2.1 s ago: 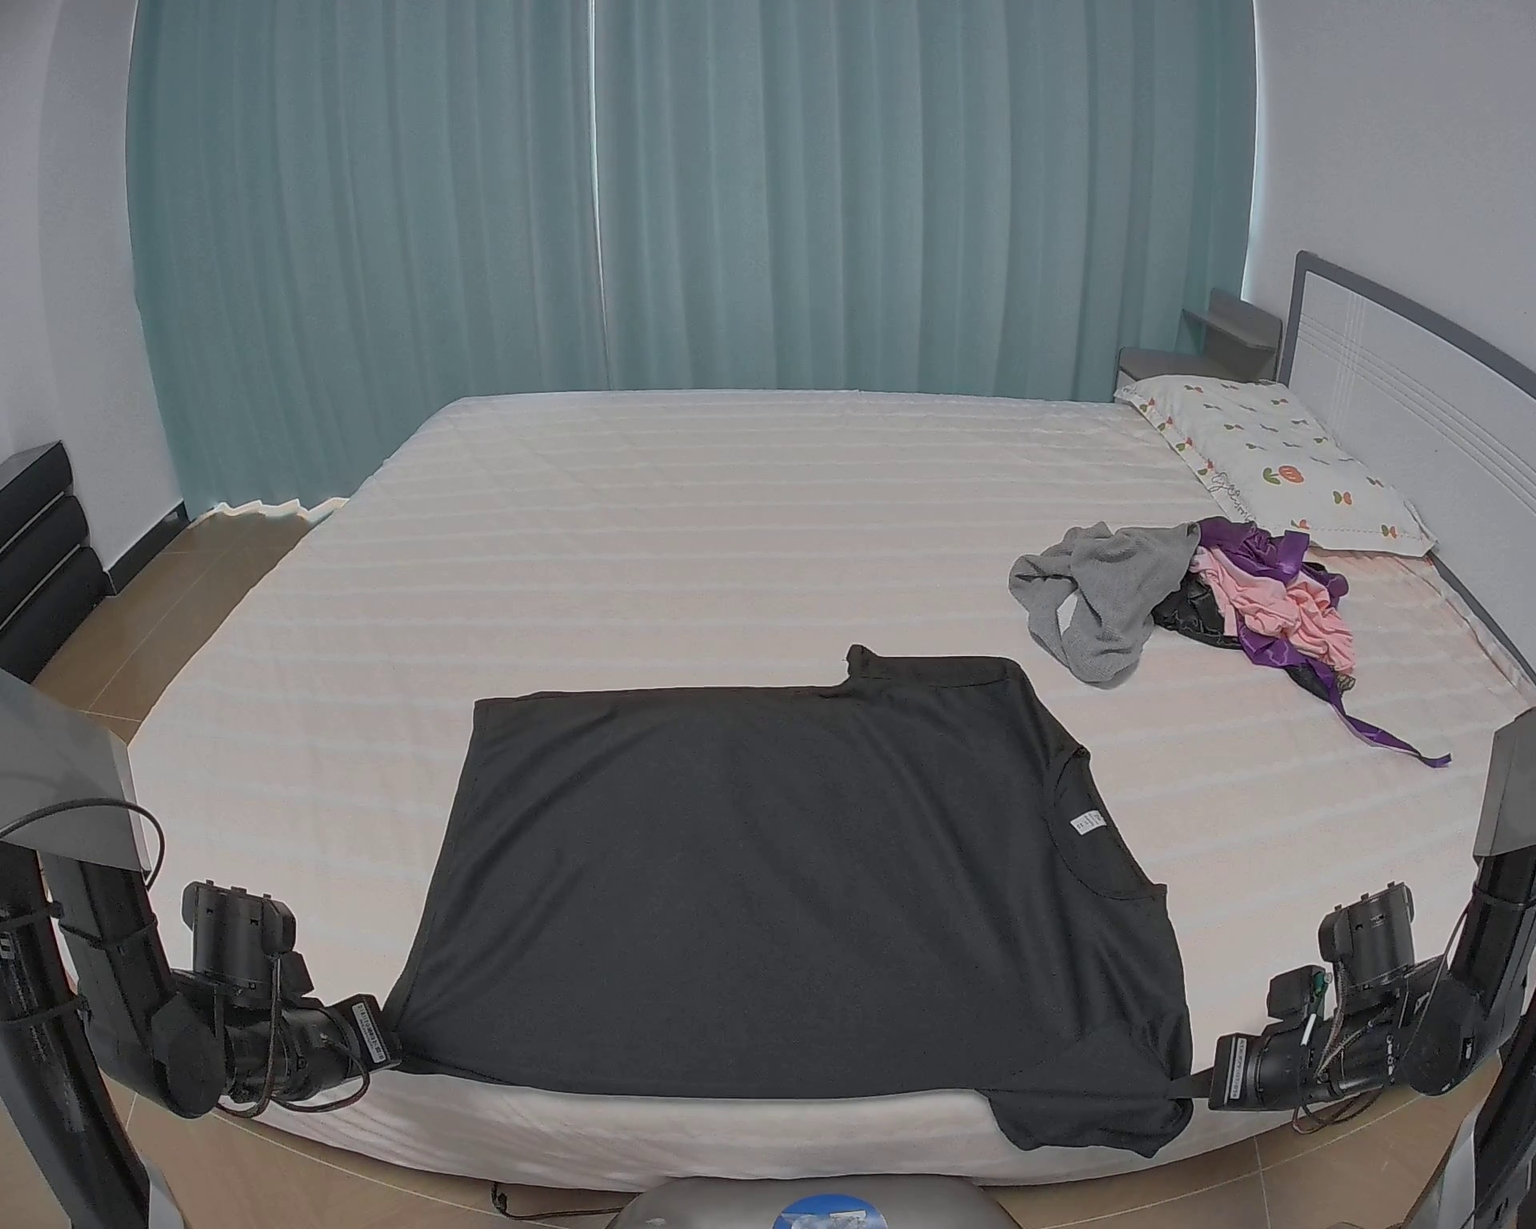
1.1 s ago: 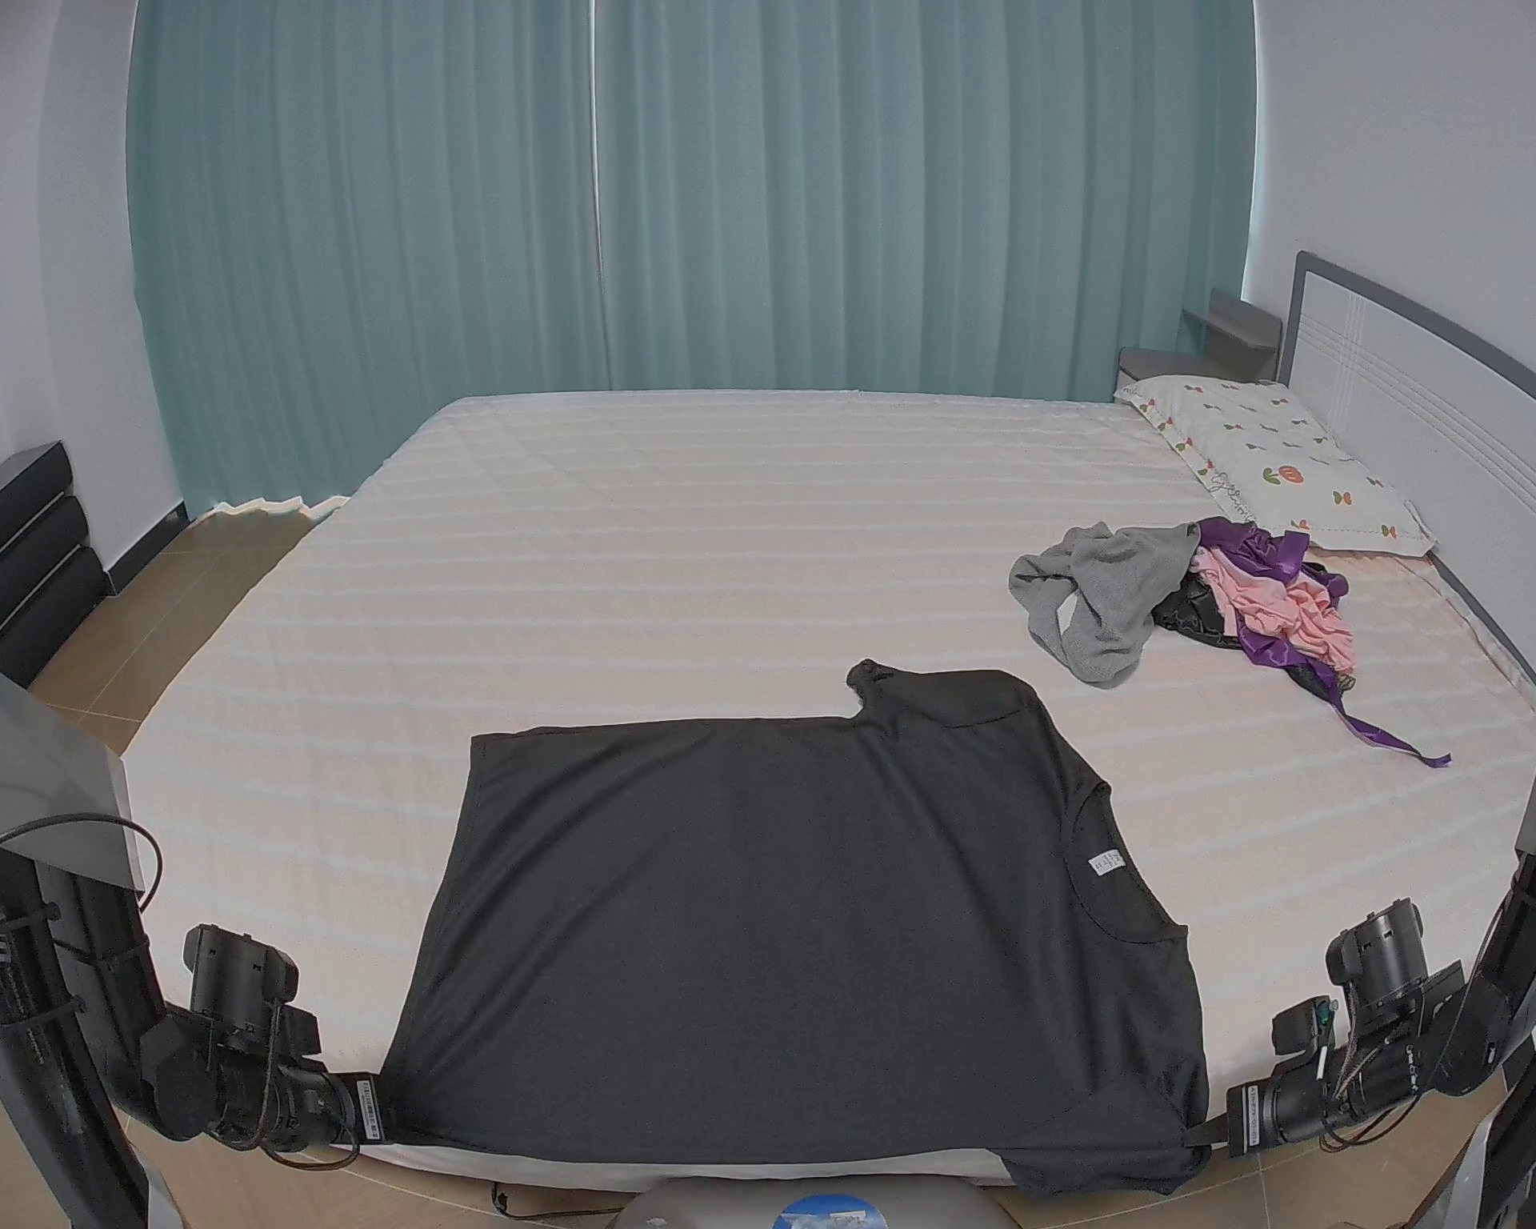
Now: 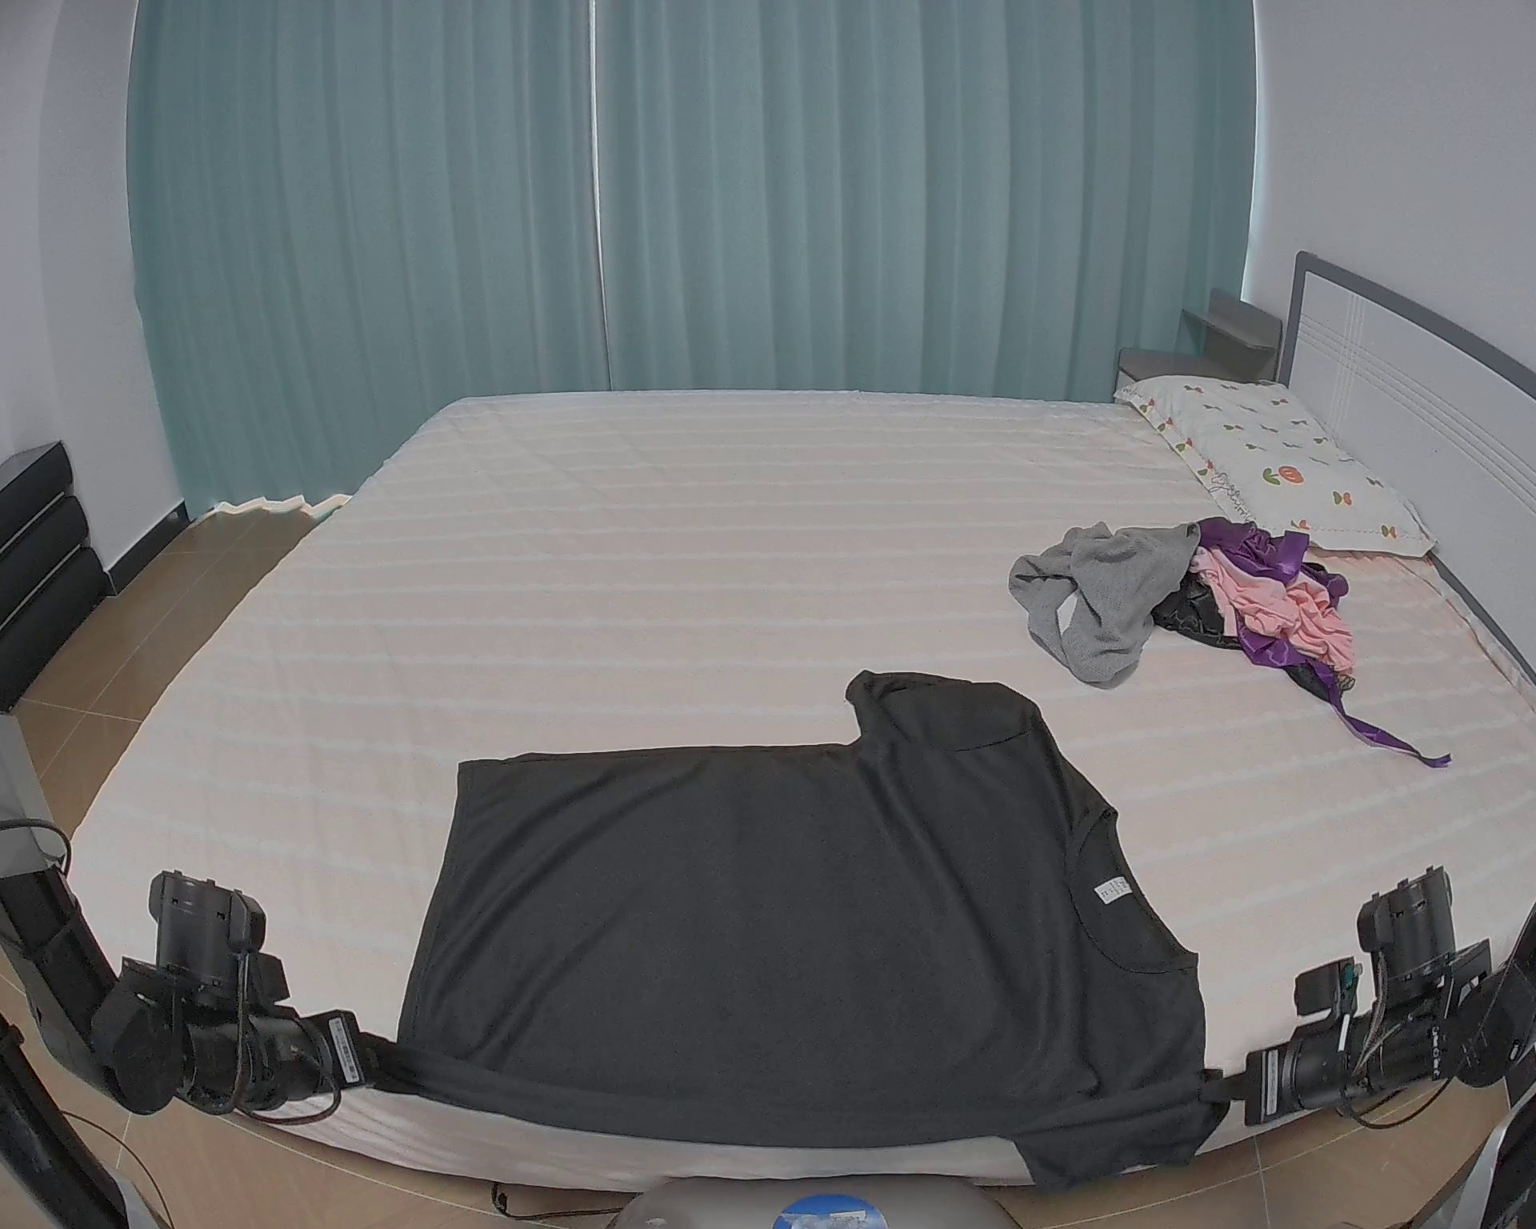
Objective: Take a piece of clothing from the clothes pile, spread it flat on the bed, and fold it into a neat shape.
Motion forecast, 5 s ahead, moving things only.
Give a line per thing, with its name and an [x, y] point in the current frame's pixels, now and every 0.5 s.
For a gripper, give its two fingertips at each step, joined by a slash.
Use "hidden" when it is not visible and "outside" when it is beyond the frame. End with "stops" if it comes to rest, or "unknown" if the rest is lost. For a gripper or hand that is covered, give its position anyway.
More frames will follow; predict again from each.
black T-shirt: [818, 936] [816, 898] [816, 902] [815, 907] [814, 897] [814, 895] [814, 893] [814, 892] [814, 890] [811, 888] [795, 888]
robot's left gripper: [366, 1064]/[371, 1063] [365, 983]/[369, 981] [353, 1022]/[358, 1020] [350, 1017]/[355, 1015] [378, 958]/[383, 955] [366, 969]/[372, 967] [379, 948]/[384, 945] [412, 936]/[417, 933] [414, 948]/[439, 931] [390, 958]/[463, 894] [385, 956]/[452, 882]
robot's right gripper: [1206, 1088]/[1211, 1087] [1208, 976]/[1212, 976] [1202, 988]/[1206, 987] [1206, 991]/[1211, 990] [1172, 911]/[1176, 910] [1166, 895]/[1170, 895] [1158, 890]/[1163, 891] [1155, 886]/[1160, 887] [1137, 897]/[1151, 901] [1110, 859]/[1181, 899] [1133, 863]/[1194, 915]

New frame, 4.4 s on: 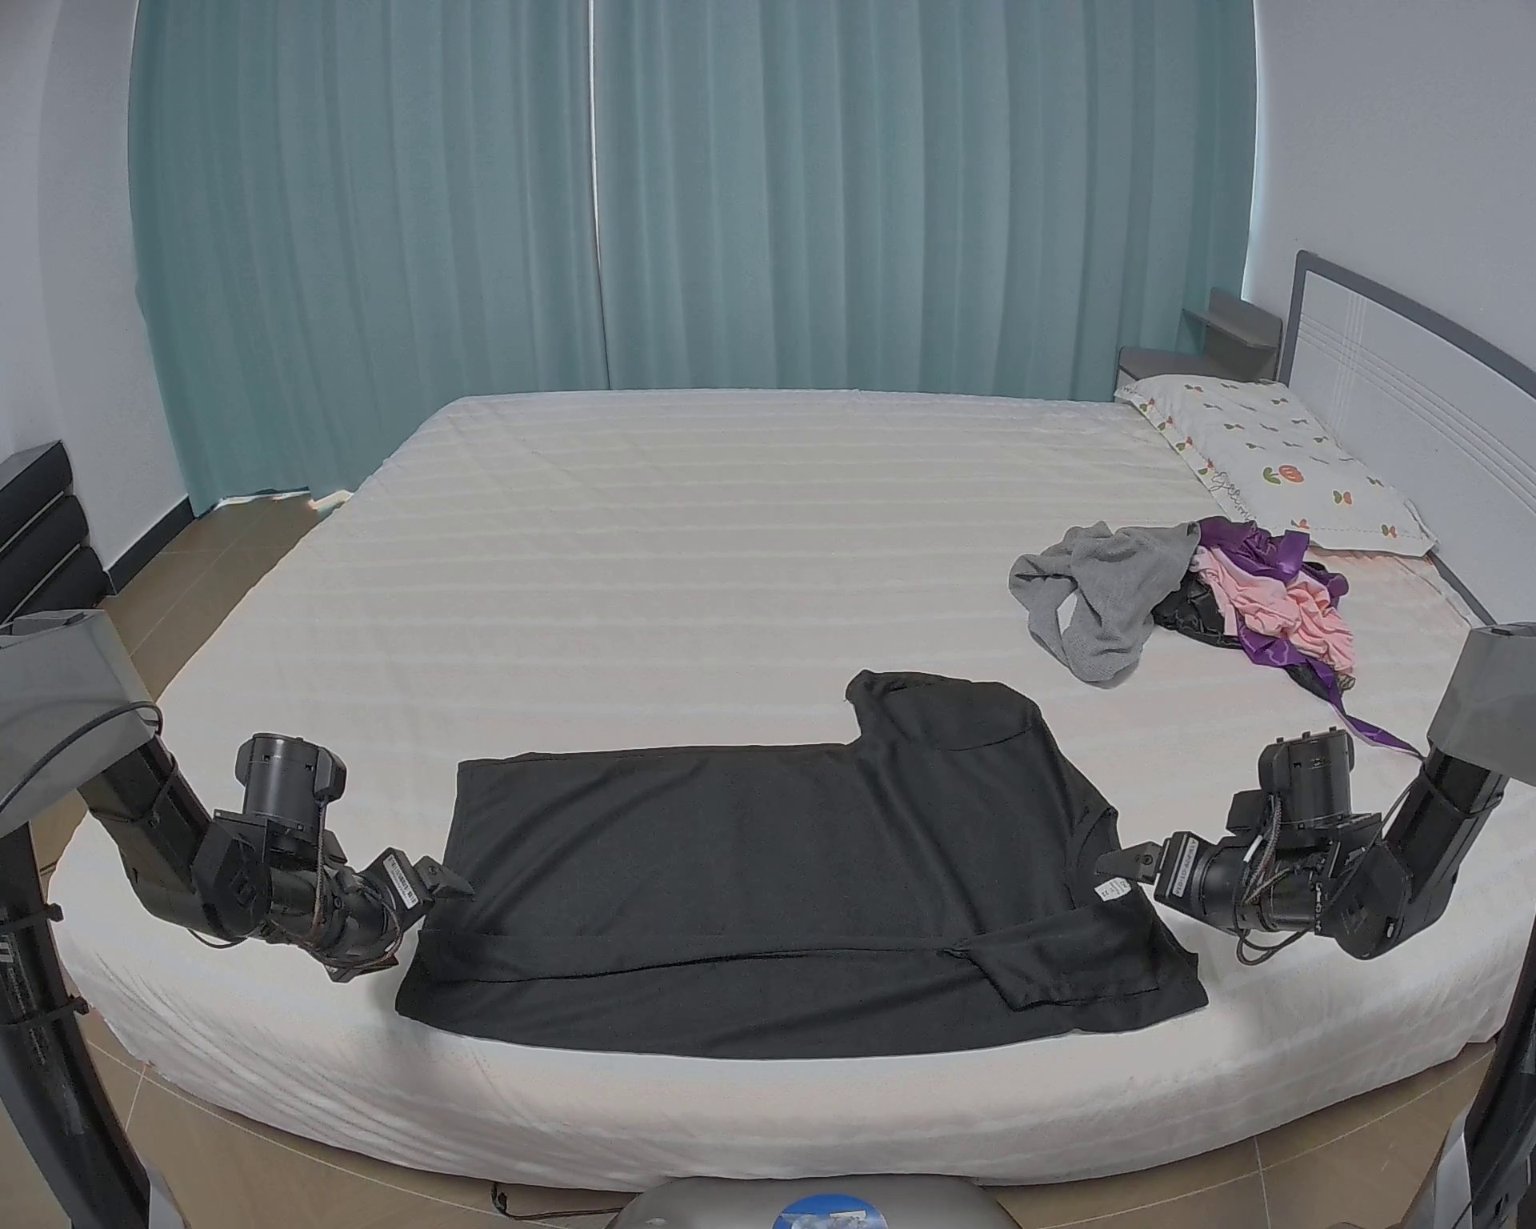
black T-shirt: [814, 888] [798, 888] [782, 888] [778, 917] stops
robot's left gripper: [394, 960]/[468, 897] [385, 957]/[452, 884] [384, 951]/[450, 875] [372, 934]/[438, 856] [426, 1000]/[503, 934] [427, 1017]/[508, 959] [410, 982]/[489, 924] [390, 897]/[445, 813] [381, 916]/[439, 841] [388, 937]/[448, 872] [408, 920]/[411, 917]
robot's right gripper: [1104, 862]/[1177, 897] [1131, 857]/[1192, 908] [1132, 867]/[1193, 919] [1130, 871]/[1191, 922] [1127, 875]/[1188, 926] [1124, 879]/[1185, 929] stops

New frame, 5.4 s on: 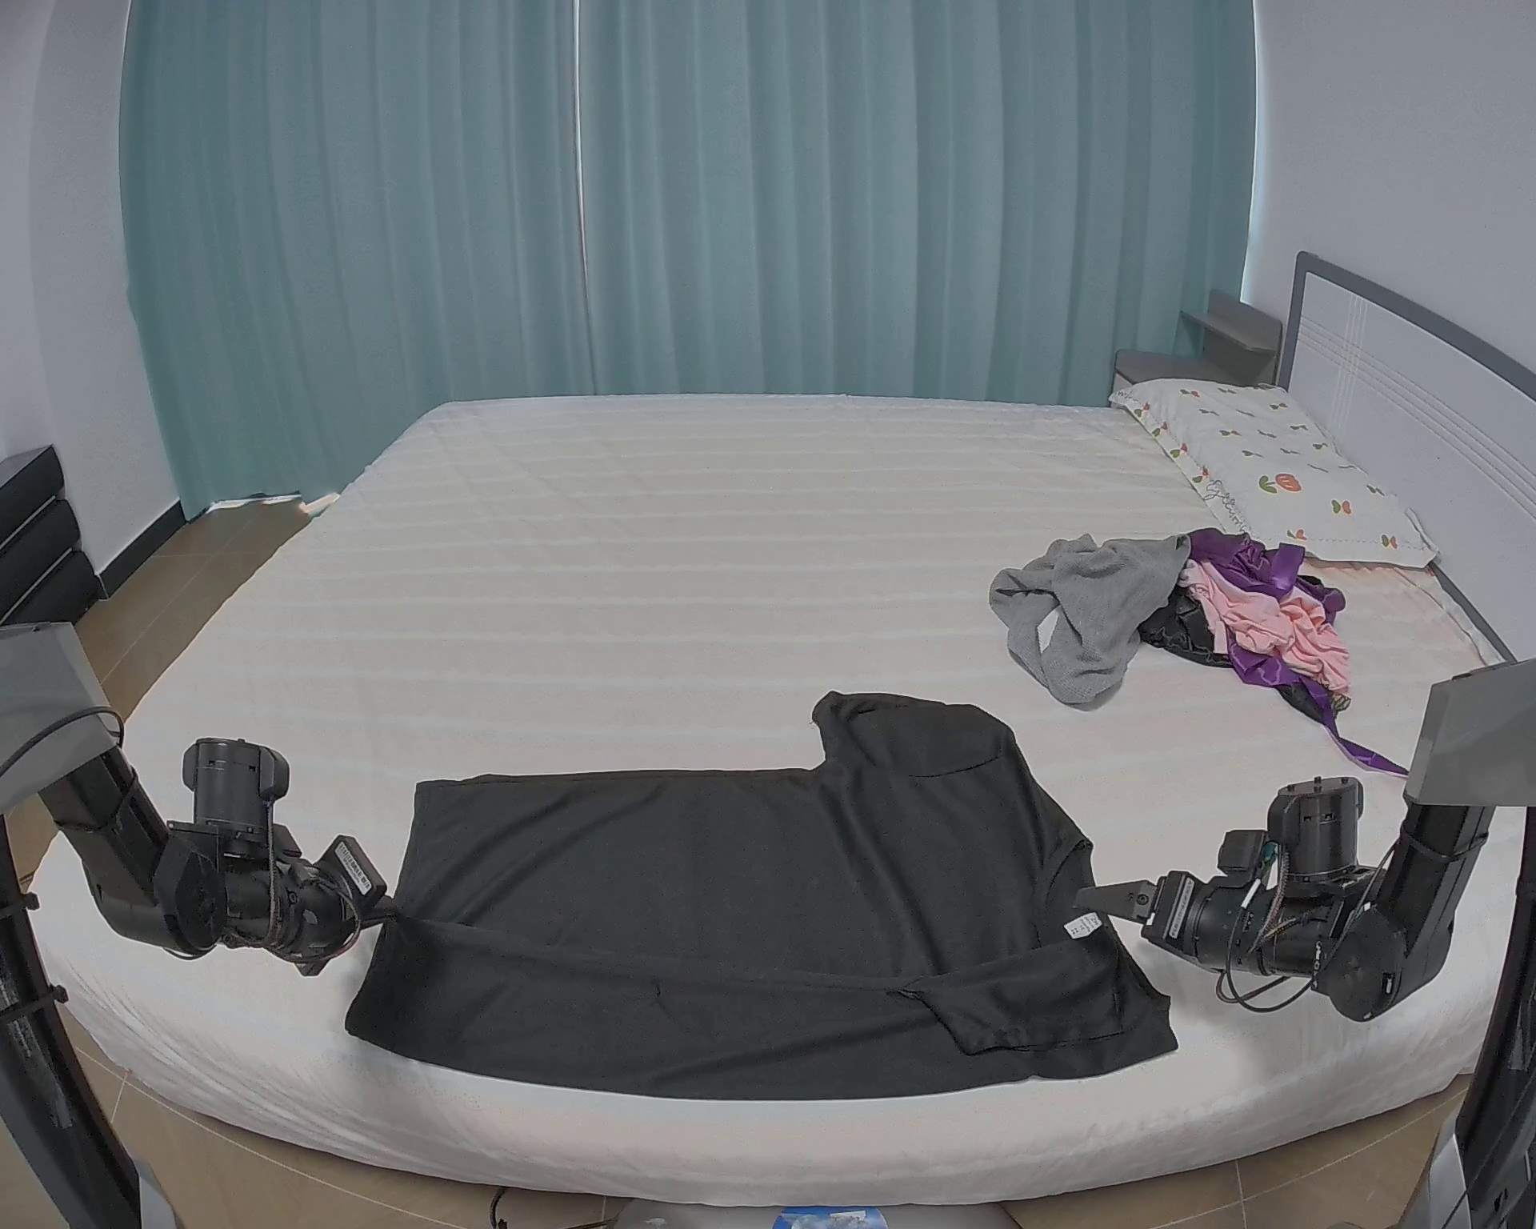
robot's left gripper: [391, 914]/[394, 910] [385, 907]/[388, 903] [385, 907]/[388, 903] [384, 912]/[387, 908] [377, 915]/[381, 911] [351, 914]/[355, 910] [313, 945]/[316, 941] [305, 972]/[308, 969] [307, 992]/[311, 989] [318, 976]/[322, 972] [337, 963]/[341, 960]
robot's right gripper: [1081, 894]/[1144, 927] [1060, 900]/[1123, 924] [1043, 894]/[1105, 918] [1087, 920]/[1090, 921] [1108, 909]/[1112, 910] [1149, 910]/[1152, 911] [1183, 930]/[1186, 931] [1188, 947]/[1191, 948] [1188, 968]/[1191, 969] [1174, 960]/[1177, 961] [1146, 932]/[1150, 933]

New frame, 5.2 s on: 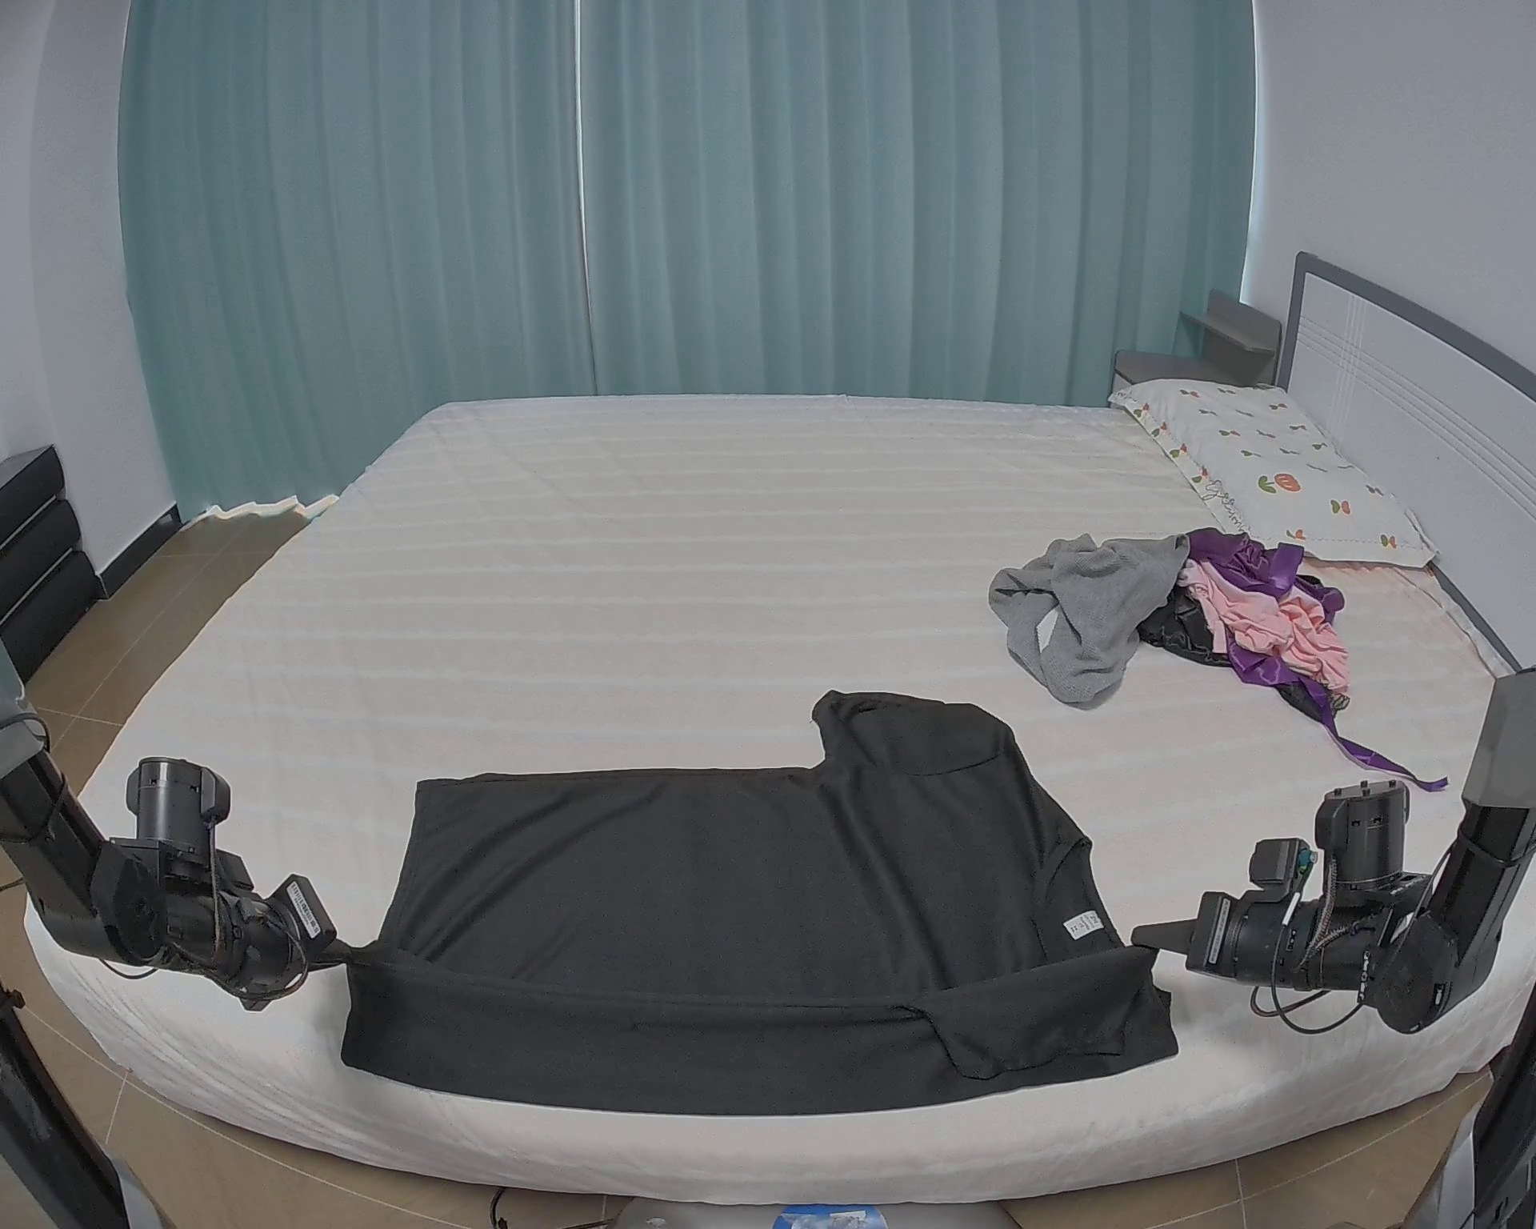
black T-shirt: [775, 929] [775, 929] [775, 929] [775, 929] [776, 929] [779, 927] [777, 933] [776, 952] stops
robot's left gripper: [343, 959]/[347, 956] [359, 968]/[363, 965] [366, 973]/[370, 970] [338, 1003]/[405, 939] [324, 990]/[388, 921] [322, 979]/[378, 902] [323, 971]/[380, 894] [328, 921]/[385, 844] [365, 837]/[424, 766] [392, 785]/[455, 730] [411, 810]/[474, 758]
robot's right gripper: [1138, 930]/[1141, 931] [1123, 936]/[1127, 937] [1115, 945]/[1118, 946] [1085, 929]/[1147, 952] [1106, 907]/[1162, 944] [1107, 903]/[1163, 940] [1107, 899]/[1162, 935] [1106, 899]/[1162, 935] [1104, 902]/[1161, 937] [1102, 907]/[1159, 942] [1090, 912]/[1148, 947]

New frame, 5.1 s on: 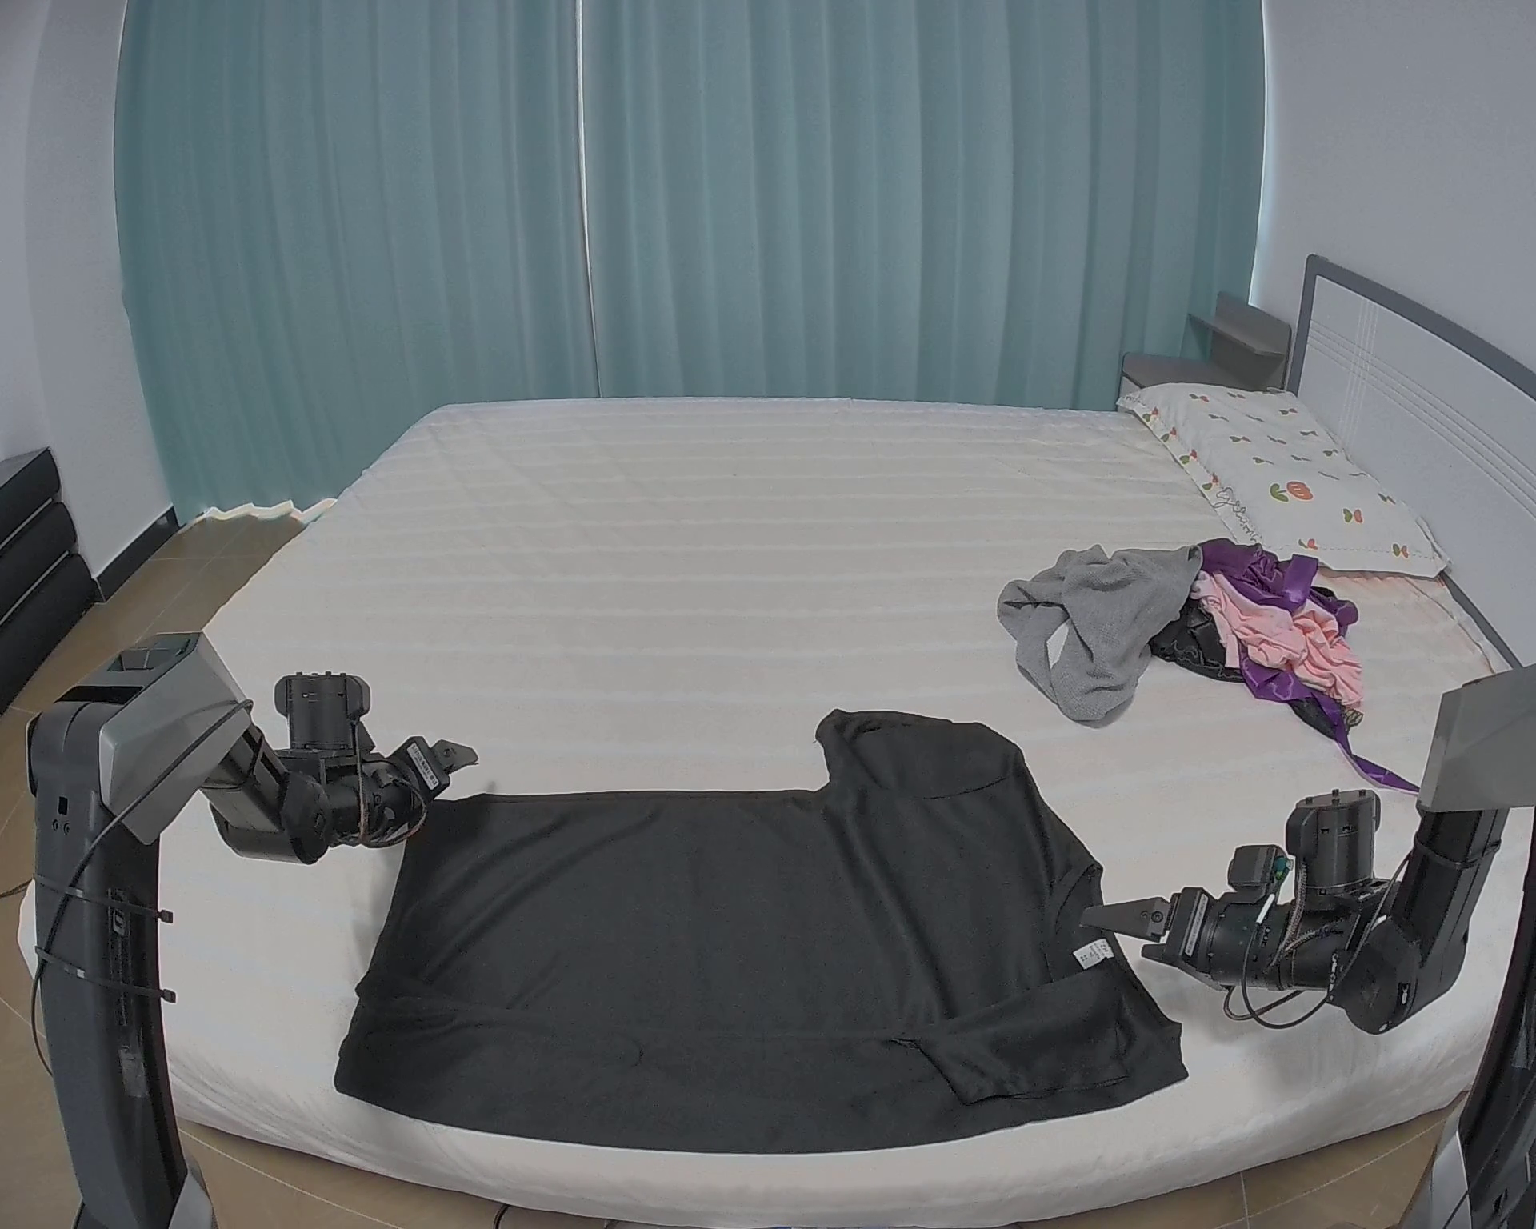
robot's left gripper: [413, 811]/[473, 761] [428, 788]/[433, 784] [417, 777]/[421, 773] [413, 776]/[417, 771] [415, 776]/[419, 772] [413, 773]/[417, 768] [399, 751]/[403, 746] [395, 749]/[399, 744] [394, 759]/[398, 754] [392, 742]/[396, 737] [386, 773]/[391, 769]
robot's right gripper: [1087, 912]/[1145, 946] [1073, 863]/[1133, 898] [1020, 759]/[1085, 801] [984, 730]/[1051, 769] [992, 744]/[1024, 764] [1022, 737]/[1026, 739] [1040, 710]/[1044, 713] [1046, 701]/[1049, 704] [1048, 724]/[1052, 727] [1058, 708]/[1062, 711] [1072, 739]/[1075, 742]

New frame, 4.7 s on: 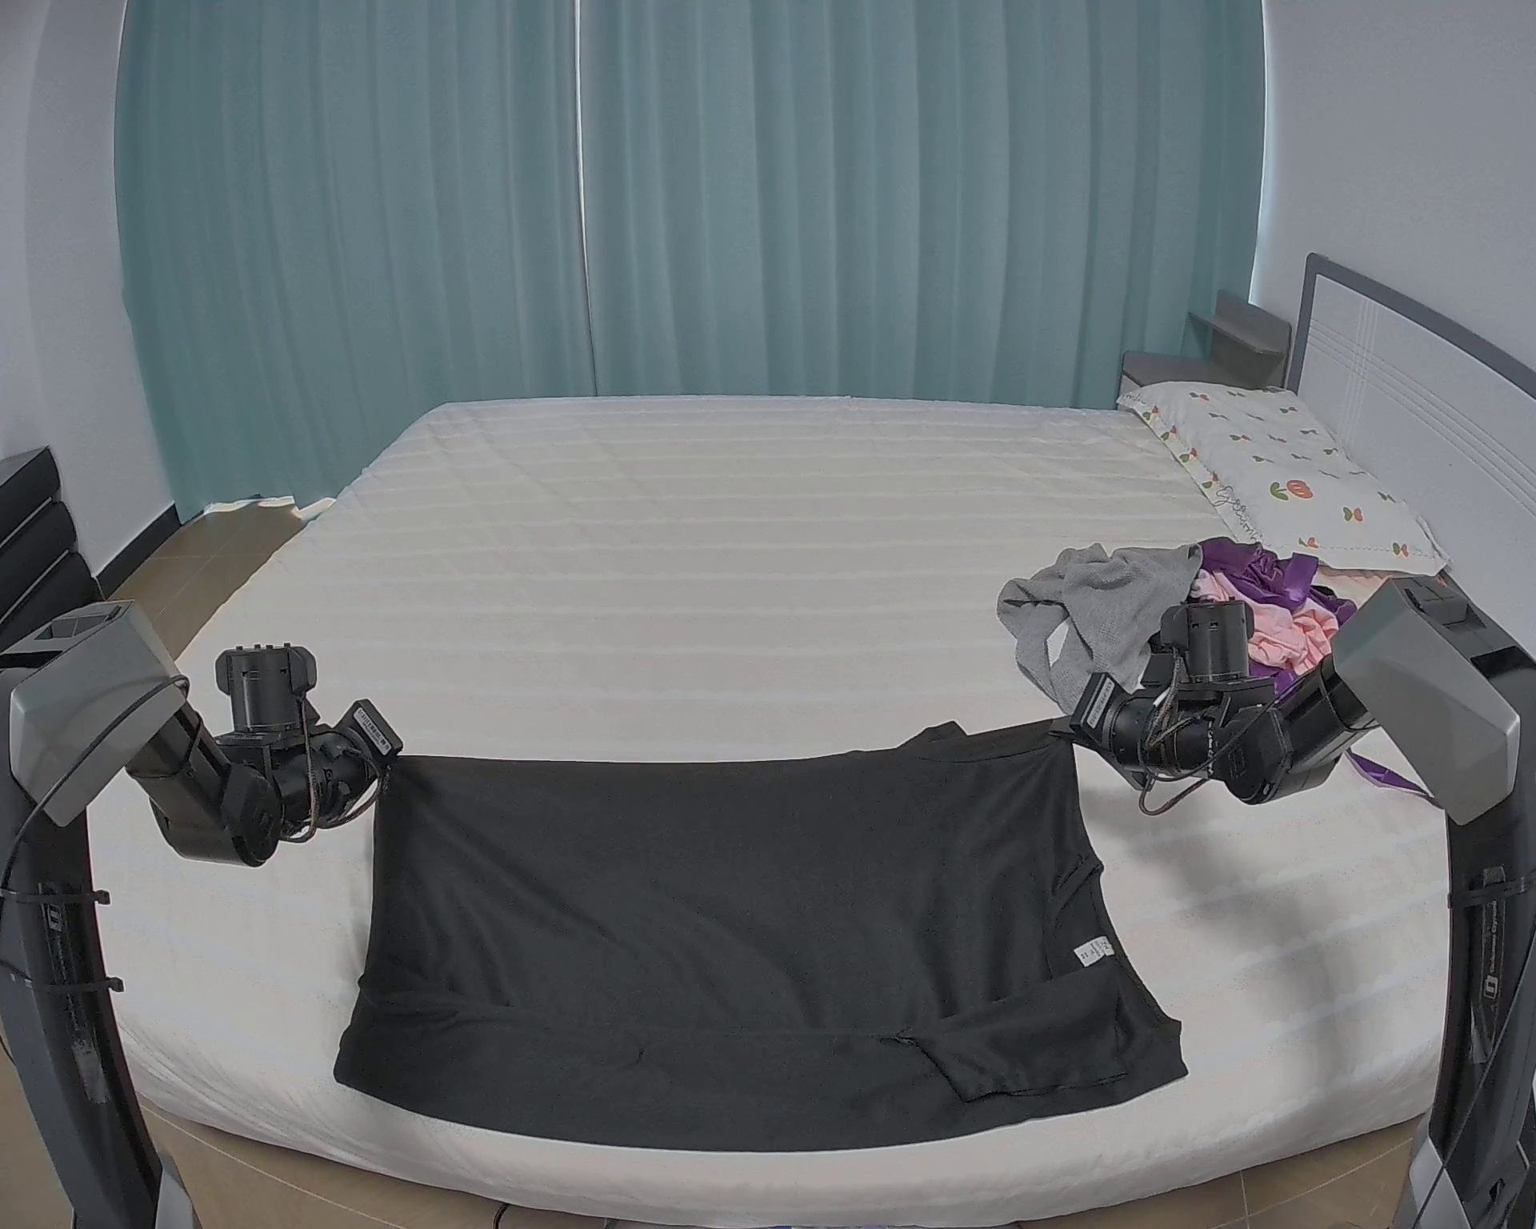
black T-shirt: [763, 941] [761, 955] [768, 989] stops
robot's left gripper: [391, 752]/[395, 748] [381, 785]/[385, 781] [374, 843]/[379, 839] [380, 924]/[385, 920] [386, 954]/[392, 951] [350, 975]/[421, 922] [352, 915]/[415, 852] [382, 898]/[401, 878] [368, 868]/[371, 864] stops
robot's right gripper: [1060, 724]/[1063, 727] [1081, 764]/[1085, 768] [1104, 843]/[1108, 846] [1109, 912]/[1114, 914] [1108, 931]/[1113, 933] [1078, 885]/[1154, 917] [1076, 818]/[1142, 874] [1079, 810]/[1135, 873] [1070, 811]/[1126, 874] [1052, 807]/[1108, 873] [1066, 836]/[1076, 847]

